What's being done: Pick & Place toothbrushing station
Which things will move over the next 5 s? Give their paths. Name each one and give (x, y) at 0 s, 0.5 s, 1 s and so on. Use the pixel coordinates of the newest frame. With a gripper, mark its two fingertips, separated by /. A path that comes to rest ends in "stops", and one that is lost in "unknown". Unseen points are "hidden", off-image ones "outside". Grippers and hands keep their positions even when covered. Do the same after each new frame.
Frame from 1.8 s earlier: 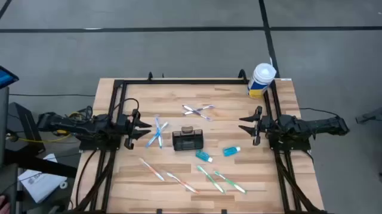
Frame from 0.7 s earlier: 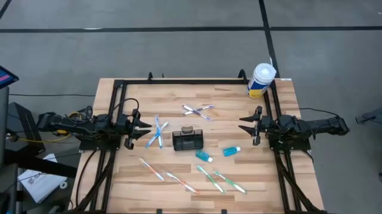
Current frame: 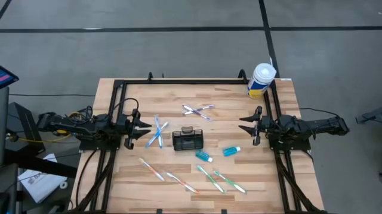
robot's left gripper: (152, 127)/(151, 131) (152, 125)/(151, 129) (152, 123)/(152, 126) (151, 118)/(151, 122) (150, 115)/(150, 118) (142, 106)/(141, 109) (154, 102)/(153, 106) (171, 115)/(171, 118) (171, 114)/(172, 118) (170, 111)/(171, 114) (170, 111)/(171, 114)
robot's right gripper: (238, 126)/(239, 120) (238, 126)/(239, 120) (238, 126)/(239, 120) (239, 124)/(240, 118) (246, 114)/(246, 110) (247, 101)/(246, 97) (229, 83)/(231, 78) (238, 109)/(240, 104) (245, 141)/(245, 136) (243, 152)/(243, 147) (232, 150)/(232, 145)

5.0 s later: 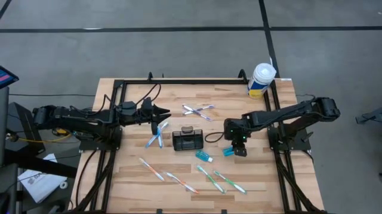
small blue mouthwash bottle: (231, 151) (232, 150) (232, 150) (222, 146) (209, 138) (189, 111) (180, 88) (177, 95) (175, 102) stops
robot's left gripper: (170, 111)/(171, 114) (170, 109)/(171, 112) (170, 109)/(171, 112) (170, 108)/(171, 112) (170, 107)/(171, 110) (170, 103)/(171, 107) (168, 95)/(169, 99) (166, 92)/(167, 96) (166, 91)/(166, 94) (166, 93)/(166, 96) (170, 96)/(170, 99)
robot's right gripper: (232, 150)/(232, 145) (236, 155)/(236, 150) (235, 152)/(235, 150) (230, 150)/(230, 148) (213, 143)/(213, 141) (190, 113)/(191, 111) (178, 88)/(179, 86) (174, 87)/(175, 85) (176, 107)/(177, 105) (174, 106)/(175, 105) (173, 105)/(174, 103)

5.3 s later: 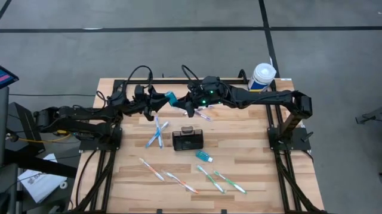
small blue mouthwash bottle: (173, 100) (172, 103) (172, 105) (171, 107) (168, 124) (171, 117) (174, 109) stops
robot's left gripper: (172, 97)/(172, 100) (171, 97)/(171, 98) (172, 100)/(172, 100) (170, 104)/(170, 104) (168, 122)/(168, 121) (171, 111)/(171, 110) (177, 105)/(177, 104) stops
robot's right gripper: (173, 105)/(173, 103) (172, 105)/(173, 104) (175, 102)/(176, 95) (181, 103)/(182, 91) (179, 110)/(180, 95) (182, 119)/(181, 104) (173, 122)/(171, 108) (172, 114)/(172, 106) (173, 117)/(172, 109) (172, 114)/(171, 106) (170, 117)/(169, 108)

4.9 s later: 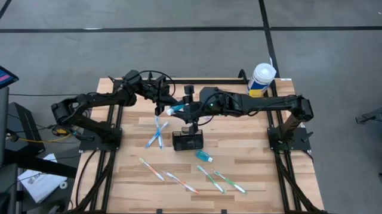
small blue mouthwash bottle: (175, 108) (173, 107) (174, 106) (175, 103) (177, 99) (183, 102) (196, 115) (194, 120) (189, 122) (187, 119) (187, 119)
robot's left gripper: (177, 104)/(177, 104) (177, 103)/(177, 103) (176, 103)/(176, 102) (176, 102)/(176, 102) (177, 84)/(177, 84) (174, 68)/(174, 69) (177, 74)/(177, 74) (183, 87)/(183, 88) (186, 104)/(185, 106) (188, 109)/(185, 113) (188, 111)/(185, 115)
robot's right gripper: (171, 115)/(170, 107) (164, 112)/(163, 104) (169, 112)/(168, 104) (172, 105)/(171, 101) (174, 99)/(173, 96) (174, 111)/(175, 108) (189, 114)/(190, 113) (185, 121)/(187, 120) (183, 121)/(184, 120) (181, 119)/(182, 118) (180, 117)/(181, 116)

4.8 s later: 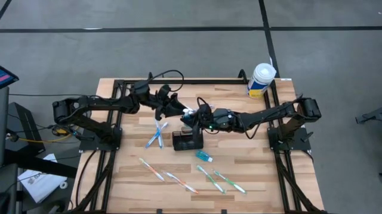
small blue mouthwash bottle: (187, 119) (187, 118) (188, 122) (188, 125) (188, 128) (187, 130) (191, 138) stops
robot's left gripper: (188, 111)/(185, 114) (188, 111)/(186, 114) (188, 110)/(186, 112) (188, 113)/(187, 116) (190, 126)/(189, 129) (188, 125)/(188, 128) (192, 133)/(192, 136) (194, 134)/(194, 137) (194, 135)/(194, 138) stops
robot's right gripper: (181, 118)/(182, 116) (180, 117)/(181, 115) (181, 123)/(184, 118) (198, 121)/(201, 113) (208, 108)/(212, 101) stops

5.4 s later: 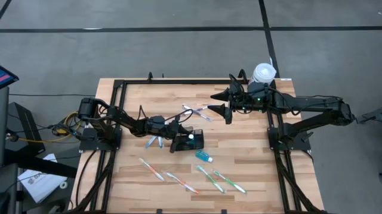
robot's left gripper: (193, 136)/(192, 140) (193, 136)/(192, 140) (192, 136)/(192, 140) (193, 133)/(192, 138) (191, 120)/(190, 127) (171, 102)/(172, 107) (165, 115)/(164, 118) (169, 132)/(169, 136) (170, 127)/(170, 130) stops
robot's right gripper: (208, 107)/(210, 98) (208, 106)/(211, 97) (209, 106)/(211, 96) (209, 104)/(211, 95) (209, 102)/(211, 93) (209, 94)/(211, 84) (209, 104)/(210, 94) (220, 152)/(223, 144) (208, 159)/(211, 151) (202, 159)/(206, 153) (205, 157)/(208, 152)

